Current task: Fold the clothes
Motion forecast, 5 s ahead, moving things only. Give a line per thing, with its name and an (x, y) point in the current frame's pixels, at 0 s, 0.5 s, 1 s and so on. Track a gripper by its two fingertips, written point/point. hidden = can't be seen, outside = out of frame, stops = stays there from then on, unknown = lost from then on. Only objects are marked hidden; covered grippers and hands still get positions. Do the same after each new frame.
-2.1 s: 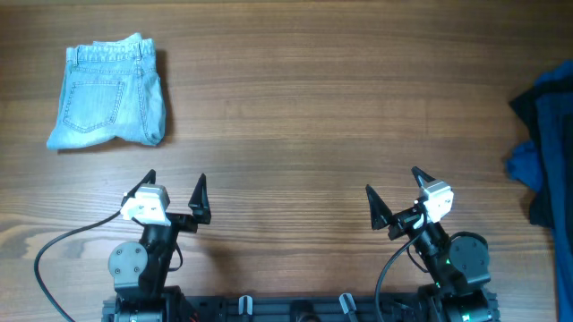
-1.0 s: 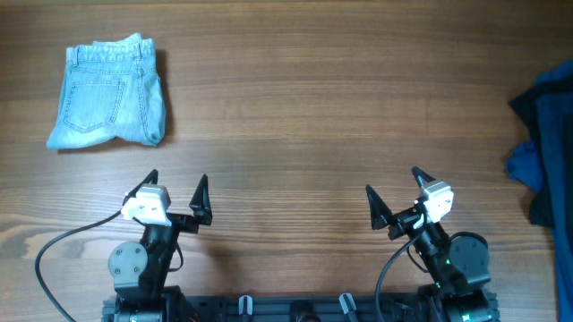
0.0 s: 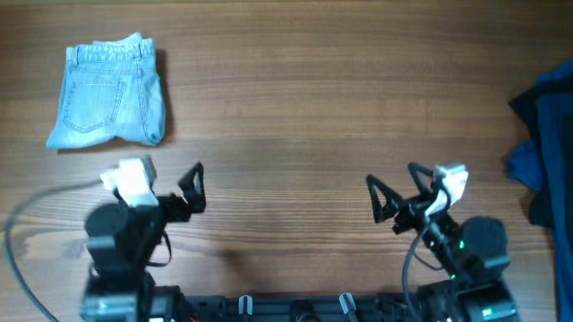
black shorts: (569, 170) (569, 170) hidden (569, 170) (569, 170) (561, 169) (494, 170) (426, 178) (385, 183) (364, 181) (312, 174)
robot's left gripper: (155, 166)/(199, 163) (150, 114)/(193, 97) (158, 112)/(200, 97) (157, 114)/(199, 99) (157, 115)/(199, 100) (157, 115)/(199, 100) (135, 104)/(184, 90) (111, 112)/(164, 97) (123, 112)/(174, 98) (125, 119)/(176, 104) (120, 123)/(173, 109)
robot's right gripper: (371, 174)/(410, 163) (353, 126)/(394, 127) (499, 65)/(533, 91) (569, 115)/outside (571, 136)/outside outside (357, 80)/(358, 80) (274, 129)/(293, 124) (385, 104)/(385, 104) (323, 79)/(323, 79) (247, 119)/(249, 119)

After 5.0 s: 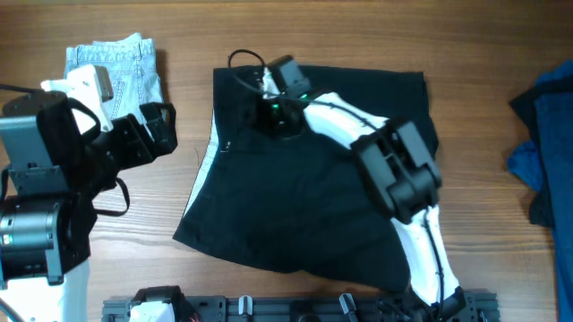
black shorts: (312, 174) (312, 174) (312, 174) (312, 174) (311, 173) (311, 170) (311, 170) (320, 170) (326, 171) (326, 171) (304, 161)
robot's left gripper: (120, 123)/(173, 109) (122, 132)/(163, 124) (149, 145)/(151, 145) (202, 141)/(204, 141) (215, 123)/(223, 123) (197, 117)/(241, 119) (224, 116)/(224, 116) (209, 118)/(230, 118) (233, 122)/(239, 122) (252, 138)/(252, 138) (196, 107)/(196, 107)
robot's right gripper: (247, 119)/(249, 119) (302, 105)/(305, 105) (394, 117)/(395, 117) (404, 114)/(404, 115) (380, 79)/(380, 80) (367, 59)/(372, 65) (410, 92)/(410, 92) (425, 134)/(426, 134) (427, 105)/(431, 107) (432, 110)/(437, 113) (424, 114)/(429, 117)

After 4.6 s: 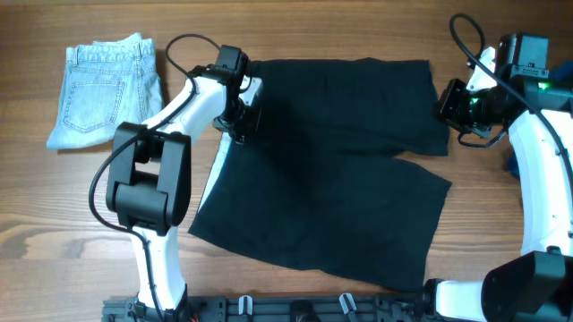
black shorts: (326, 171) (296, 158) (276, 148) (282, 144) (288, 141) stops
robot's left gripper: (251, 130)/(251, 130) (197, 107)/(197, 107) (206, 109)/(217, 106) (183, 106)/(209, 100) (171, 149)/(194, 145) (154, 181)/(188, 169) (171, 239)/(185, 222) (186, 240)/(193, 220) (188, 211)/(189, 208) stops
robot's right gripper: (432, 110)/(437, 113) (404, 125)/(420, 133) (387, 160)/(389, 161) (402, 141)/(403, 141) (418, 149)/(432, 159) (422, 162)/(443, 179) (415, 177)/(437, 192) (416, 173)/(438, 188) (419, 173)/(441, 188) (395, 219)/(413, 241) (381, 236)/(383, 242)

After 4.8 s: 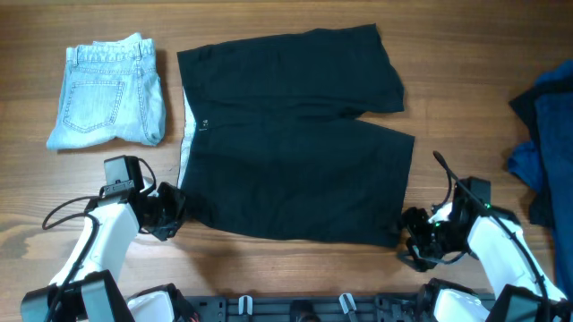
black shorts: (291, 140) (288, 138) (286, 137) (283, 136) (284, 130) (284, 125) (286, 121) (288, 120) (288, 120) (288, 120) (305, 127)
robot's left gripper: (192, 211)/(193, 209) (194, 210)/(194, 209) (198, 214)/(198, 214) (175, 210)/(175, 210) (164, 186)/(164, 186) (158, 157)/(158, 157) (156, 119)/(156, 119) (179, 108)/(179, 108) (161, 112)/(178, 100) (157, 168)/(189, 147) (168, 177)/(191, 162)
robot's right gripper: (382, 229)/(394, 253) (382, 239)/(382, 239) (399, 219)/(400, 220) (421, 181)/(422, 181) (397, 145)/(397, 146) (378, 94)/(378, 94) (373, 68)/(373, 68) (381, 69)/(381, 70) (387, 57)/(394, 75) (400, 118)/(416, 137) (382, 146)/(383, 146)

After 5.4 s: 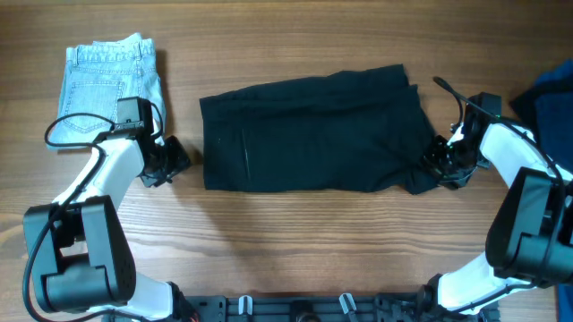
black shorts: (319, 133) (319, 133) (329, 135) (300, 139) (271, 143) (260, 145) (261, 145) (207, 101) (141, 79) (123, 84) (123, 84)
robot's left gripper: (172, 173)/(191, 161) (211, 149)/(228, 135) (230, 144)/(230, 143) (166, 114)/(166, 113) (260, 113)/(276, 113) (195, 115)/(237, 104) (200, 142)/(223, 130) (228, 107)/(228, 107) (86, 71)/(89, 69) (27, 101)/(56, 71) (130, 119)/(183, 117)
robot's right gripper: (417, 167)/(437, 181) (421, 171)/(440, 183) (448, 143)/(465, 157) (440, 139)/(456, 152) (438, 140)/(454, 153) (426, 141)/(442, 151) (422, 139)/(438, 149) (422, 139)/(438, 149) (423, 136)/(438, 147) (419, 134)/(433, 145) (432, 122)/(475, 115)

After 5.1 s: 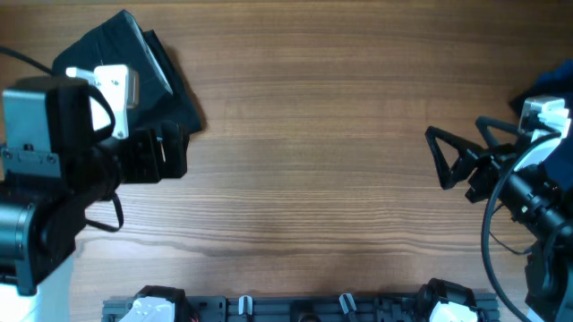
robot's left gripper: (125, 134)/(187, 134) (119, 129)/(182, 126) (119, 129)/(182, 126) (119, 129)/(182, 126) (119, 129)/(182, 126) (119, 129)/(182, 126) (103, 55)/(171, 50) (120, 127)/(181, 130) (141, 159)/(194, 165) (164, 170)/(210, 174) (164, 170)/(210, 174)
robot's right gripper: (430, 130)/(476, 120) (432, 108)/(462, 121) (476, 157)/(529, 172) (436, 166)/(474, 184) (421, 167)/(456, 180) stops

